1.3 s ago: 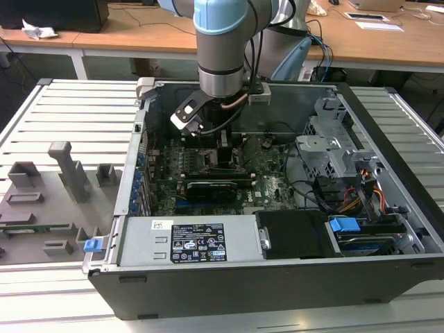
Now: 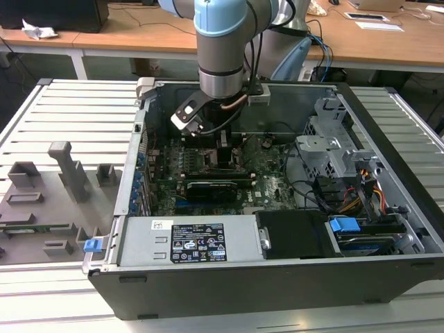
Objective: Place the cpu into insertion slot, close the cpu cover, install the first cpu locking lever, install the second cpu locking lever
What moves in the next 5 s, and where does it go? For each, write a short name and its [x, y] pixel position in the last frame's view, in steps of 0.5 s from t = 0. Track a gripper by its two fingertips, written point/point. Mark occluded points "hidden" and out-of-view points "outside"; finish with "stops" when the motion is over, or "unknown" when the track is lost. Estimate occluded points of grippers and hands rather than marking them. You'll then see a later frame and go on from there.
gripper: [223, 168]/[222, 154] [224, 169]/[222, 155] [224, 169]/[222, 155] [224, 170]/[222, 154] [224, 169]/[222, 153] [224, 166]/[223, 154] [224, 161]/[223, 157] [224, 157]/[224, 157] stops

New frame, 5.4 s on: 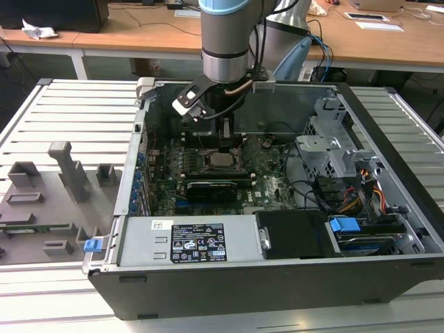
gripper: [224, 153]/[224, 153] [224, 152]/[224, 152] [225, 150]/[225, 150] [225, 149]/[225, 149] [225, 146]/[225, 146] [225, 143]/[225, 143] [226, 140]/[226, 140] [226, 143]/[226, 142] [229, 143]/[229, 143] [233, 143]/[233, 143] [233, 142]/[233, 142]

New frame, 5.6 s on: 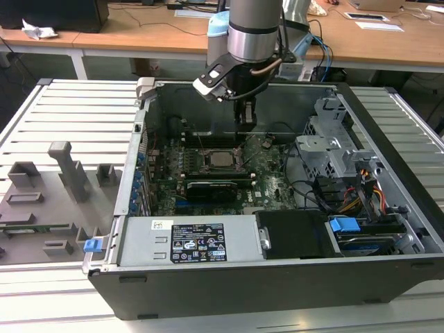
gripper: [240, 142]/[240, 142] [245, 142]/[245, 142] [250, 142]/[250, 142] [254, 142]/[254, 142] [258, 142]/[258, 141] [263, 142]/[263, 141] [267, 142]/[267, 141] [270, 142]/[270, 141] [274, 142]/[274, 141] stops

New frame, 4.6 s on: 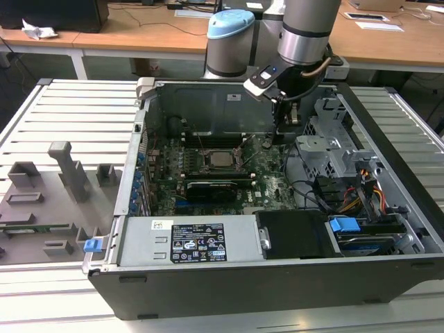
gripper: [277, 142]/[277, 142] [276, 143]/[276, 143] [271, 143]/[271, 143] [267, 144]/[267, 144] [264, 145]/[263, 145] [262, 145]/[262, 145] [261, 145]/[261, 145] [260, 145]/[260, 145] [259, 145]/[259, 145] [257, 145]/[257, 145] [255, 145]/[255, 145]

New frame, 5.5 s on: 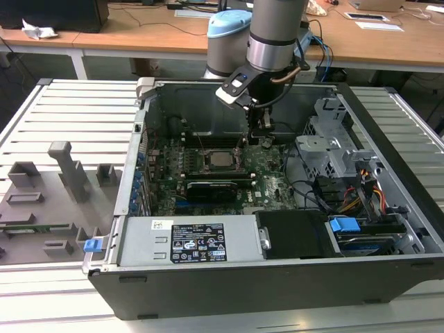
metal CPU socket cover: [238, 148] [231, 151] [224, 154] [223, 156] [223, 157] stops
gripper: [253, 145]/[252, 145] [248, 145]/[248, 145] [244, 145]/[244, 145] [242, 146]/[242, 146] [239, 147]/[239, 147] [235, 147]/[235, 147] [231, 147]/[231, 147] [227, 147]/[227, 147] [225, 147]/[225, 147] stops

